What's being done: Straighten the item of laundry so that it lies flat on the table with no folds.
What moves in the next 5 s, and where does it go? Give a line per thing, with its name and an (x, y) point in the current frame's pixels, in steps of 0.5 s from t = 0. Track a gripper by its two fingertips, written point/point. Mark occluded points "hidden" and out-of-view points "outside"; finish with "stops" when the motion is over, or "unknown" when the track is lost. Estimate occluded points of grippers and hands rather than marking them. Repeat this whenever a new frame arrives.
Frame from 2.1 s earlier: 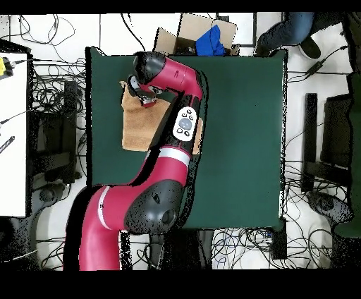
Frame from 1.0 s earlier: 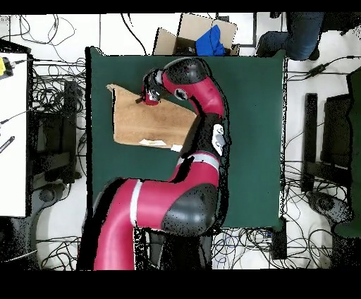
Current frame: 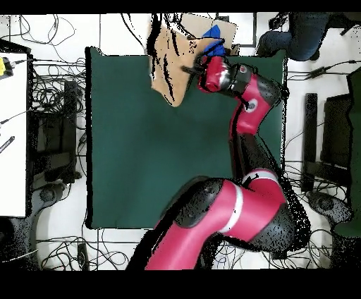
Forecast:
tan towel: (175, 61) (199, 60) (177, 67) (165, 76) (207, 77) (231, 88) (210, 105) (189, 116) (172, 124) (166, 127) (166, 129)
gripper: (194, 61)/(194, 62) (200, 54)/(200, 54) (156, 77)/(156, 77) (194, 68)/(194, 68) (231, 81)/(231, 81) (240, 113)/(240, 113) (194, 129)/(194, 129) (173, 138)/(173, 138) (155, 141)/(155, 141) (153, 138)/(152, 142) (153, 137)/(150, 146)

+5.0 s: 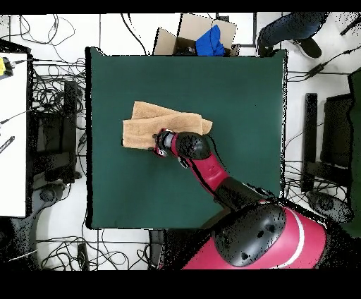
gripper: (153, 137)/(151, 147) (149, 137)/(147, 147) (134, 144)/(135, 154) (139, 131)/(141, 143) (168, 104)/(169, 115) (185, 90)/(186, 101) (191, 88)/(192, 98) (186, 93)/(188, 103) (183, 97)/(186, 107) (188, 95)/(190, 105) (188, 99)/(190, 108)

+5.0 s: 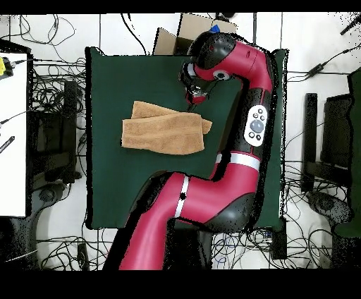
gripper: (188, 99)/(190, 108) (180, 98)/(183, 108) (165, 89)/(167, 99) (147, 84)/(148, 95) (136, 77)/(137, 88) (138, 73)/(139, 85) (144, 83)/(146, 94) (145, 91)/(147, 101) (148, 100)/(149, 110) (149, 105)/(150, 114) (150, 103)/(151, 112)

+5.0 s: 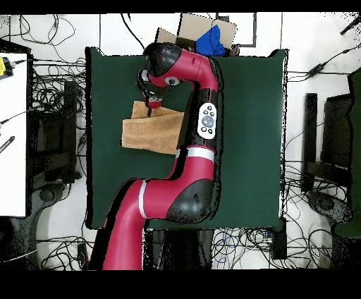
tan towel: (165, 129) (165, 129) (165, 129) (165, 128) (165, 127) (166, 125) (169, 122) (171, 118) stops
gripper: (149, 104)/(151, 112) (152, 104)/(152, 105) (152, 104)/(152, 104) (153, 102)/(153, 102) (154, 100)/(154, 100) (155, 99)/(155, 99) (164, 99)/(164, 99) (168, 93)/(168, 101) (170, 88)/(169, 98) (170, 89)/(169, 99) (165, 88)/(164, 98)

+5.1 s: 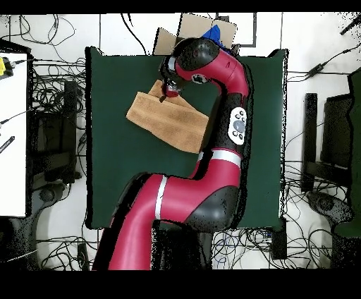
gripper: (163, 88)/(163, 98) (159, 88)/(158, 98) (155, 95)/(154, 104) (153, 100)/(152, 109) (152, 101)/(152, 107) (150, 106)/(150, 106) (149, 109)/(149, 109) (147, 117)/(147, 117) (142, 122)/(142, 122) (139, 130)/(139, 130) (135, 145)/(135, 145)

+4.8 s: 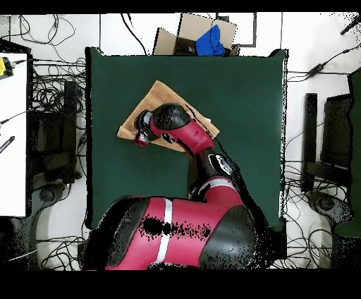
tan towel: (167, 120) (164, 122) (161, 126) (159, 131) (154, 143) (143, 163) stops
gripper: (137, 140)/(137, 140) (133, 152)/(133, 152) (132, 163)/(132, 163) (131, 168)/(131, 168) (126, 180)/(126, 180) (117, 203)/(117, 203) (114, 213)/(115, 223) (118, 213)/(119, 223) (128, 212)/(129, 223) (139, 195)/(140, 206) (151, 154)/(152, 166)

